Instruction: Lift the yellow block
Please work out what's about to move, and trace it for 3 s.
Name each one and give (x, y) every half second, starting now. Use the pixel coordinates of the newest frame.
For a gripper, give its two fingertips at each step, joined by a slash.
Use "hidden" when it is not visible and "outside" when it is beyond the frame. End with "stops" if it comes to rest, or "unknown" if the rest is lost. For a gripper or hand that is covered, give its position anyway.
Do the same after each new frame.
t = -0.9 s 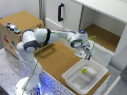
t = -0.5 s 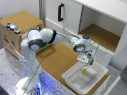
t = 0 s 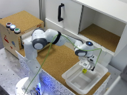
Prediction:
yellow block: (85, 71) (84, 71) (84, 71) (84, 70) (84, 65) (84, 59) (84, 56)
gripper: (91, 67)/(84, 64) (91, 70)/(84, 67) (90, 70)/(83, 67) (88, 70)/(84, 68) (88, 69)/(85, 67) (90, 62)/(87, 60) (85, 52)/(82, 51)

